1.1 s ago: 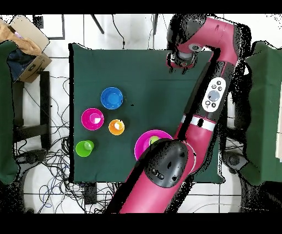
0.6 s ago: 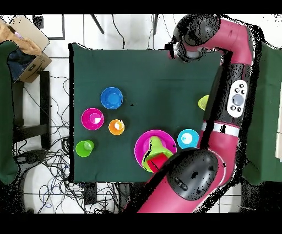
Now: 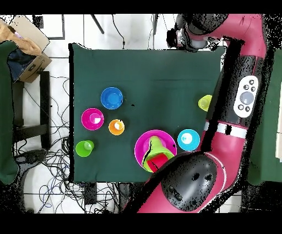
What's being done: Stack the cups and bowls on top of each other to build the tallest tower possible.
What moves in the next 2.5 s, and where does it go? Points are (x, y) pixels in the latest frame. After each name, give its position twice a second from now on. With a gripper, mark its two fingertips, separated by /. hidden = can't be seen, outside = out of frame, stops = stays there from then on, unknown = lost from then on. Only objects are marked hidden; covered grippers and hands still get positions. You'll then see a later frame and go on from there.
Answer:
robot gripper: (168, 34)/(169, 46) (165, 30)/(166, 42) (161, 28)/(162, 41) (159, 27)/(160, 40) (161, 27)/(162, 40) (162, 28)/(163, 42)

